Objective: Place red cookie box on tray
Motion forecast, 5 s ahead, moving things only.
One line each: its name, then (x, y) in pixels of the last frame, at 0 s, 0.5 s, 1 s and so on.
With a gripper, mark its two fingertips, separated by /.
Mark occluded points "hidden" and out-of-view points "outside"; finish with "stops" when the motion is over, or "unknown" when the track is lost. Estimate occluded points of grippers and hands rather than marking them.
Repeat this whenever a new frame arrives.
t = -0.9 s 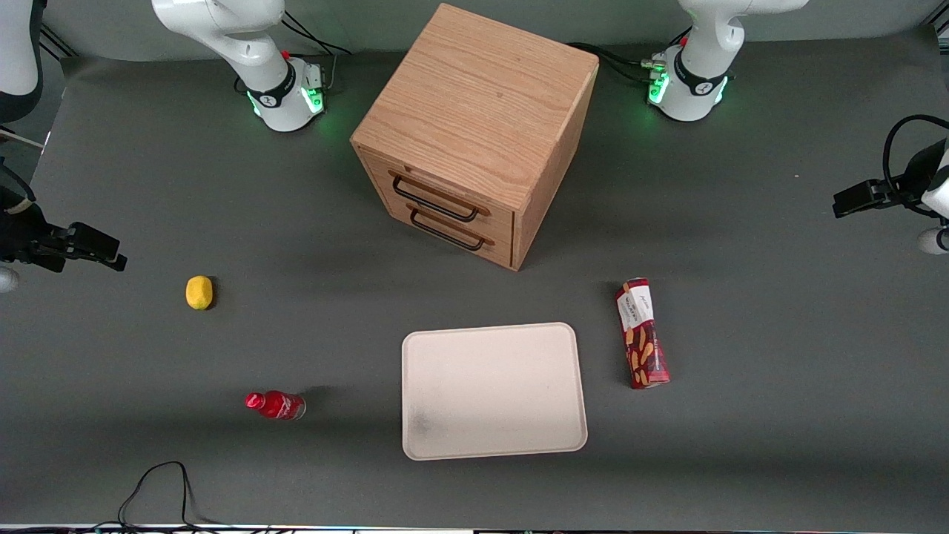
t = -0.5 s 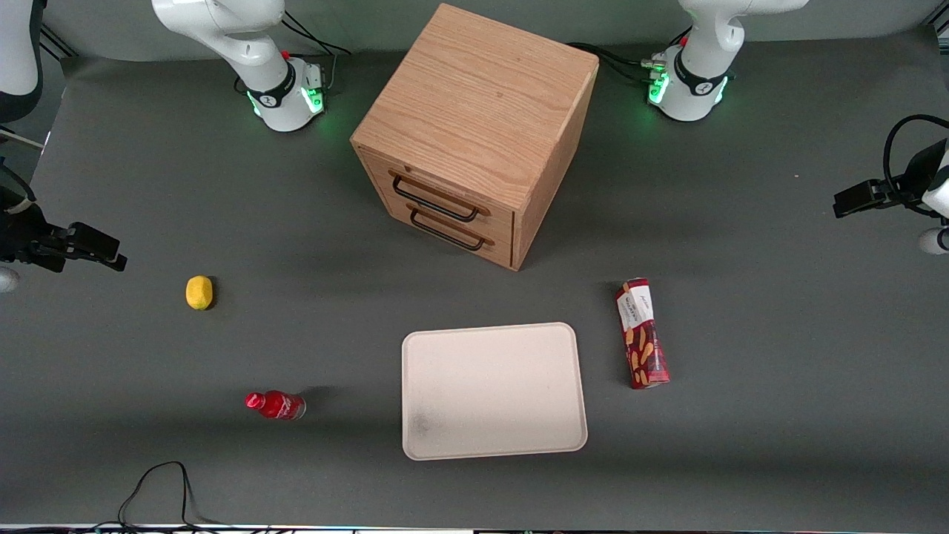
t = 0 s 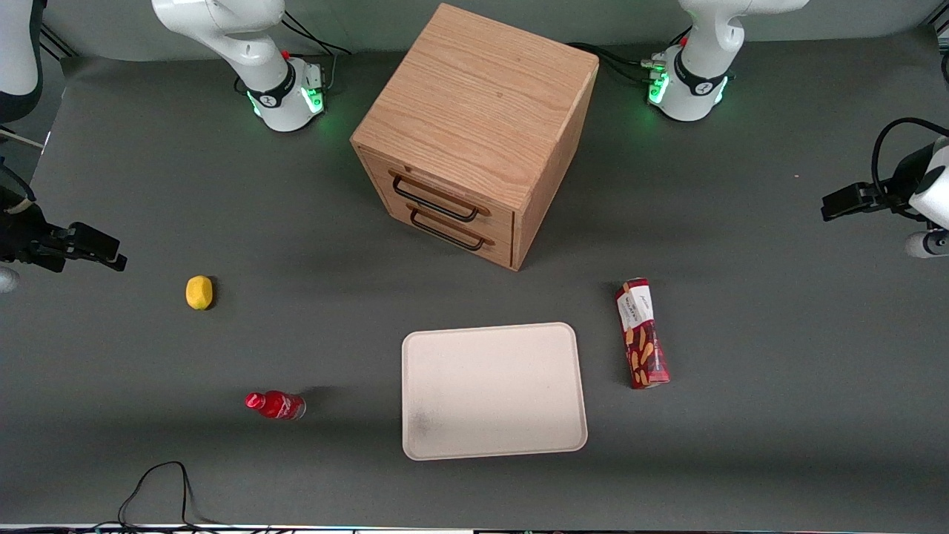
red cookie box: (642, 334) (642, 334) (642, 334) (642, 334) (642, 334) (642, 334) (642, 334) (641, 334) (639, 335) (654, 323) (720, 271)
gripper: (824, 215)/(886, 208) (772, 231)/(833, 226) (740, 258)/(801, 254) (715, 295)/(772, 290) (665, 347)/(715, 343) (637, 355)/(680, 353) (627, 348)/(667, 343) (629, 348)/(658, 344) (639, 346)/(645, 346) (654, 336)/(659, 336) (721, 287)/(727, 286)

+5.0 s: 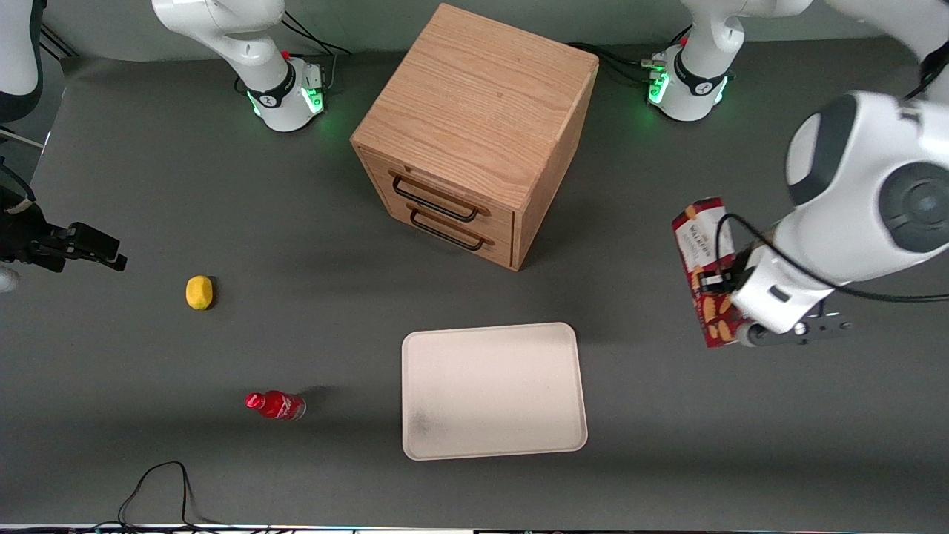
red cookie box: (712, 273) (789, 256) (776, 252) (666, 325) (595, 375) (581, 393) (569, 390) stops
gripper: (714, 290)/(720, 289) (790, 273)/(797, 272) (774, 272)/(781, 272) (661, 343)/(668, 342) (598, 390)/(603, 389) (584, 408)/(589, 407) (570, 403)/(575, 403) (564, 398)/(569, 398) (551, 396)/(583, 393) (558, 377)/(603, 371) (610, 332)/(662, 328)

